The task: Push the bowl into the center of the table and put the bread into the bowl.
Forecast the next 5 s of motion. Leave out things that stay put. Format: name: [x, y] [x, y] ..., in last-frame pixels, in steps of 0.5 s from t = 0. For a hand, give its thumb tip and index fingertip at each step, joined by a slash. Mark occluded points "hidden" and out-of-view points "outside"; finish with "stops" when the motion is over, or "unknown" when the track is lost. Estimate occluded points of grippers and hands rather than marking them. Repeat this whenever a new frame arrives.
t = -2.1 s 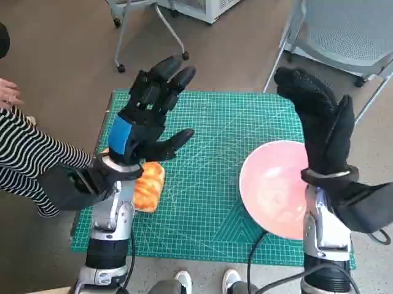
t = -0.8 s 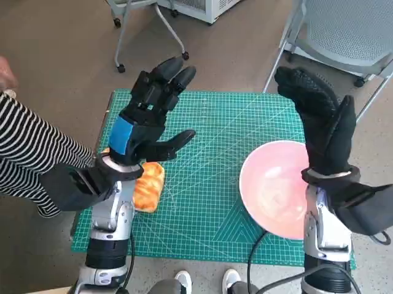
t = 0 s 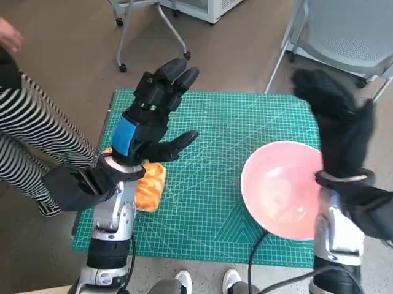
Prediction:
pink bowl: [292, 190] [292, 190] [292, 190] [292, 190] [290, 189] [278, 180] [255, 166] [245, 159] [234, 156] [228, 156] [228, 156]
left robot hand: [197, 134]/[197, 70] [195, 135]/[194, 72] [193, 135]/[192, 73] [192, 134]/[192, 73] [190, 136]/[189, 74] [187, 139]/[186, 76] [183, 142]/[182, 78] [178, 142]/[176, 81] [177, 143]/[172, 82] [176, 142]/[168, 81] [179, 142]/[172, 80]
right robot hand: [370, 100]/[297, 72] [392, 118]/[355, 92] [392, 141]/[388, 115] [392, 164]/[372, 147] [385, 174]/[348, 158] [364, 163]/[327, 148] [339, 143]/[301, 130] [320, 124]/[283, 115] [308, 114]/[270, 108] [299, 111]/[262, 108] [309, 106]/[272, 102]

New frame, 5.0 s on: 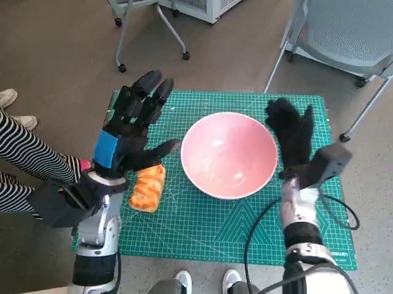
left robot hand: [179, 142]/[172, 80] [182, 142]/[176, 80] [190, 137]/[184, 71] [172, 134]/[170, 67] [154, 130]/[156, 62] [136, 138]/[149, 78] [115, 160]/[152, 124] [119, 175]/[163, 156] [122, 179]/[170, 170] [126, 182]/[172, 176] [131, 184]/[175, 182]
right robot hand: [309, 106]/[272, 102] [346, 97]/[295, 79] [359, 104]/[292, 75] [356, 104]/[289, 76] [352, 105]/[286, 77] [350, 105]/[284, 78] [349, 106]/[284, 80] [349, 105]/[285, 80] [351, 104]/[287, 80] [355, 107]/[290, 81] [359, 110]/[294, 83]

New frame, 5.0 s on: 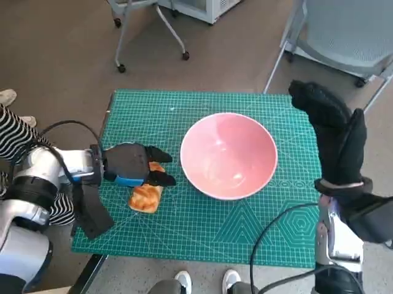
long golden bread roll: [147, 187] [146, 188] [145, 189] [143, 184] [160, 164] [197, 141] [230, 140] [240, 148] [231, 154] [220, 156] [227, 157]
left robot hand: [131, 184]/[175, 182] [133, 185]/[168, 186] [131, 187]/[164, 189] [128, 180]/[163, 180] [142, 160]/[181, 156] [176, 137]/[221, 129] [212, 141]/[253, 129] [222, 151]/[261, 133] [214, 152]/[257, 120] [186, 144]/[229, 97] [141, 139]/[172, 84]
right robot hand: [359, 110]/[294, 83] [361, 111]/[295, 84] [361, 112]/[295, 85] [363, 112]/[295, 84] [365, 112]/[297, 84] [367, 112]/[299, 84] [371, 116]/[302, 86] [377, 120]/[307, 87] [378, 121]/[308, 88] [373, 121]/[305, 88] [370, 121]/[302, 89]

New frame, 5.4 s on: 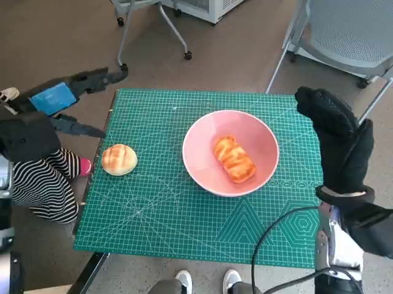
round bread bun: [117, 160] [117, 160] [117, 160] [117, 160] [116, 163] [119, 151] [130, 125] [170, 114] [221, 126] [229, 146] [214, 162]
left robot hand: [104, 135]/[127, 73] [100, 145]/[125, 90] [104, 162]/[128, 115] [107, 179]/[131, 140] [108, 177]/[131, 149] [113, 162]/[134, 138] [123, 139]/[141, 112] [159, 131]/[179, 104] [208, 140]/[237, 118] [216, 158]/[249, 139] [215, 160]/[255, 127]

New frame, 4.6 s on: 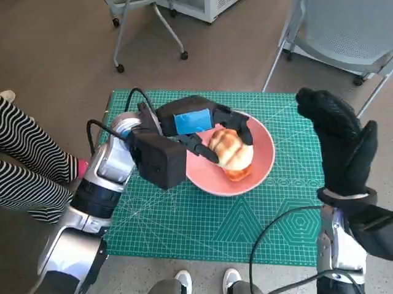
round bread bun: [231, 149] [210, 165] [210, 168] stops
left robot hand: [217, 161]/[251, 143] [215, 160]/[256, 122] [212, 145]/[239, 85] [209, 126]/[216, 43] [205, 116]/[218, 45] [200, 115]/[216, 48] [197, 116]/[216, 50] [191, 120]/[211, 49] [188, 121]/[207, 50] [186, 121]/[204, 50] [185, 121]/[202, 50]
right robot hand: [372, 122]/[300, 91] [371, 122]/[302, 92] [373, 115]/[302, 85] [375, 107]/[302, 77] [362, 95]/[293, 67] [358, 91]/[290, 65] [364, 92]/[294, 62] [364, 88]/[292, 56] [359, 83]/[287, 54] [355, 77]/[282, 52] [352, 74]/[279, 51]

